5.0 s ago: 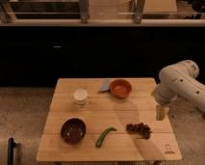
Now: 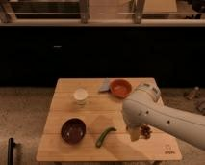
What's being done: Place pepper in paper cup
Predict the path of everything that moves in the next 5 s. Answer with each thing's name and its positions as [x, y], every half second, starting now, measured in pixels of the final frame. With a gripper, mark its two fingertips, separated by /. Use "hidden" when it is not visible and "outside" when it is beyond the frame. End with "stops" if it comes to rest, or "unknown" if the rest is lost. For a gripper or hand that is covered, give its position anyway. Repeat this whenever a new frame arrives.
robot gripper: [135, 140]/[128, 129] [132, 140]/[126, 128] [130, 140]/[123, 128] [128, 140]/[121, 127] [126, 139]/[119, 126] [123, 139]/[117, 126] [121, 139]/[115, 125] [119, 138]/[113, 124] [117, 138]/[110, 123] [115, 138]/[108, 123] [112, 138]/[106, 122]

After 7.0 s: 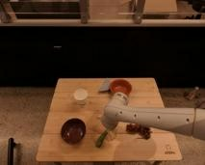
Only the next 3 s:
green chili pepper: [104, 136] [105, 134] [105, 133] [105, 132] [106, 130] [106, 129] [107, 127]
robot gripper: [111, 139]/[101, 123] [111, 137]/[101, 123] [110, 136]/[102, 123] [110, 134]/[103, 124] [109, 133]/[104, 124] [109, 131]/[105, 125] [109, 130]/[105, 125]

